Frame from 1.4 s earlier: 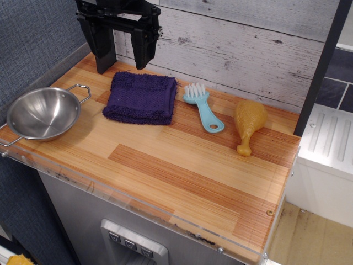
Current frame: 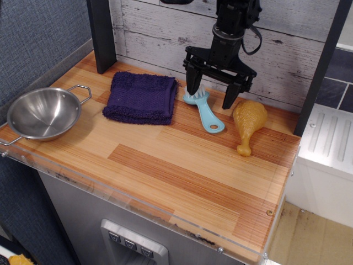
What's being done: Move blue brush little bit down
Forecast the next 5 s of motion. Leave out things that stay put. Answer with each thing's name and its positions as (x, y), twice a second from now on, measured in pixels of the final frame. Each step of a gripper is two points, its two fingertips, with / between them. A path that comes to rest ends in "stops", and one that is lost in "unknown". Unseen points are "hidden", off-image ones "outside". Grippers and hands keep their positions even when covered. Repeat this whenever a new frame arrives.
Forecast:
blue brush: (202, 107) (198, 107) (198, 99) (207, 77) (215, 55) (182, 108) (176, 138) (177, 165) (179, 170) stops
black robot gripper: (191, 95)/(226, 109) (183, 96)/(216, 110) (183, 90)/(212, 103) (195, 76)/(215, 84) (207, 61)/(217, 65) (174, 116)/(185, 119) (167, 145)/(177, 149) (164, 160)/(179, 167) (155, 134)/(189, 148) (146, 92)/(189, 109) (142, 81)/(182, 96)

